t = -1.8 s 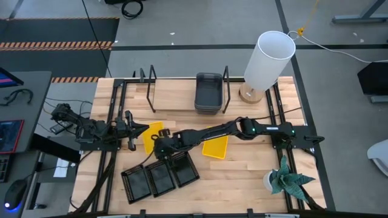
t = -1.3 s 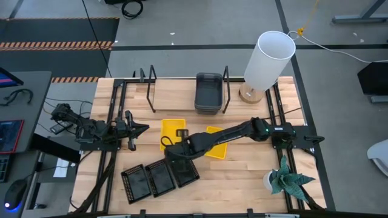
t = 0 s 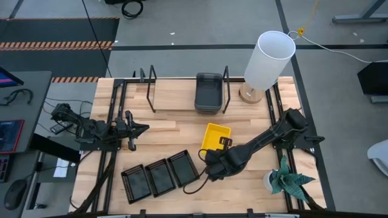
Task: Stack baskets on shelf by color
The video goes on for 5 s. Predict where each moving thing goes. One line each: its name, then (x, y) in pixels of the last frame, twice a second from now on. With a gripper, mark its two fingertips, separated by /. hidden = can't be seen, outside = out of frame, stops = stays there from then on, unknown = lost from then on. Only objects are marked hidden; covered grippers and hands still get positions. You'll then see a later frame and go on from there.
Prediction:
black mesh basket: (160, 178) (160, 178) (160, 178) (160, 178) (160, 178) (160, 178) (161, 177) (169, 174) (182, 167) (184, 169) (185, 170)
robot's right gripper: (215, 156)/(215, 156) (215, 159)/(215, 157) (193, 165)/(194, 160) (173, 183)/(173, 177) (164, 196)/(163, 190) (166, 197)/(165, 191) (168, 193)/(168, 192) (167, 190)/(167, 189) (187, 183)/(187, 182) (188, 186)/(188, 185) (176, 189)/(175, 183)

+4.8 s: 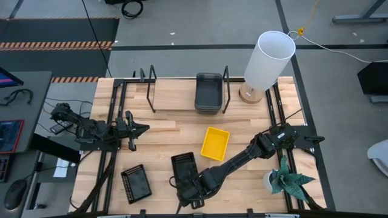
robot's left gripper: (149, 126)/(150, 127) (149, 126)/(150, 127) (149, 126)/(150, 127) (149, 126)/(150, 127) (149, 126)/(150, 127) (149, 126)/(150, 127) (149, 125)/(149, 126) (150, 135)/(150, 136) (142, 156)/(142, 158) (135, 167)/(136, 174) (133, 168)/(134, 173)
robot's right gripper: (187, 187)/(187, 183) (155, 196)/(155, 190) (146, 202)/(145, 196) (146, 193)/(145, 187) (145, 184)/(145, 179) (163, 162)/(163, 156) (192, 137)/(193, 132) (214, 130)/(215, 127) (225, 123)/(226, 120) stops

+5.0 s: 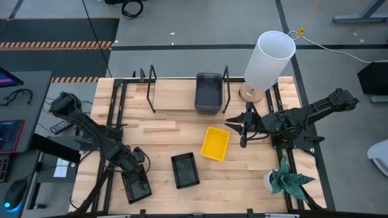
black mesh basket: (136, 183) (142, 183) (157, 179) (174, 175) (184, 173) stops
robot's left gripper: (133, 168)/(134, 173) (136, 171)/(136, 171) (152, 160)/(152, 160) (176, 155)/(176, 155) (182, 154)/(182, 154) (179, 157)/(179, 157) (178, 156)/(178, 159) (179, 154)/(179, 162) (175, 158)/(174, 164) (181, 179)/(180, 184) (191, 184)/(190, 192)

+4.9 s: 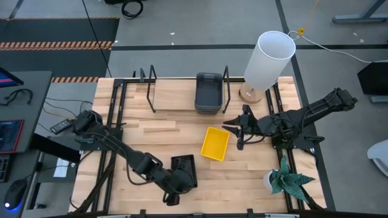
black mesh basket: (184, 173) (183, 171) (182, 167) (177, 150) (180, 122) (184, 103) (186, 101) (187, 98) stops
black mesh basket: (184, 173) (183, 171) (182, 167) (177, 150) (180, 122) (184, 103) (186, 101) (187, 98) stops
black mesh basket: (184, 173) (183, 171) (182, 167) (177, 150) (180, 122) (184, 104) (186, 101) (187, 99) stops
robot's left gripper: (189, 184)/(189, 191) (191, 183)/(190, 196) (184, 181)/(184, 186) (175, 164)/(175, 164) (179, 134)/(179, 135) (184, 116)/(184, 117) (186, 111)/(186, 111) (188, 110)/(188, 112) (189, 106)/(189, 114) (197, 111)/(198, 121) (213, 149)/(212, 157)

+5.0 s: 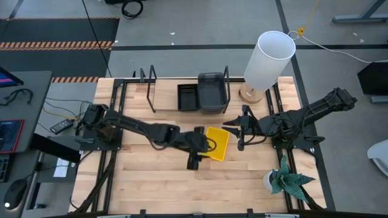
yellow basket: (215, 144) (215, 144) (214, 139) (212, 134) (212, 132) (209, 133) (197, 136) (177, 132) (163, 120) (164, 104) (165, 96)
yellow basket: (215, 144) (215, 144) (214, 139) (212, 134) (212, 132) (209, 133) (197, 136) (178, 133) (164, 121) (164, 105) (165, 97)
robot's left gripper: (211, 147)/(210, 156) (217, 155)/(216, 164) (217, 157)/(216, 164) (216, 155)/(216, 159) (213, 142)/(212, 150) (204, 142)/(203, 144) (193, 150)/(193, 150) (169, 149)/(169, 149) (159, 133)/(159, 134) (160, 116)/(160, 116) (161, 108)/(161, 109)

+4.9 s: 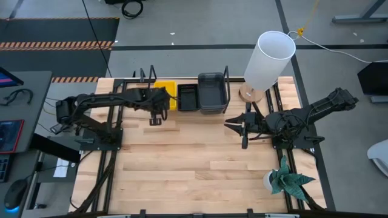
robot's left gripper: (162, 109)/(162, 109) (161, 106)/(162, 113) (160, 110)/(159, 113) (158, 108)/(158, 110) (161, 106)/(161, 110) (163, 102)/(164, 111) (163, 115)/(163, 122) (155, 118)/(154, 123) (150, 120)/(150, 125) stops
robot's right gripper: (224, 124)/(225, 120) (224, 126)/(225, 122) (224, 126)/(225, 122) (224, 126)/(225, 122) (224, 126)/(225, 122) (229, 124)/(229, 122) (236, 128)/(236, 126) (238, 125)/(238, 125) (239, 121)/(239, 121) (239, 117)/(239, 117) (239, 116)/(239, 116)

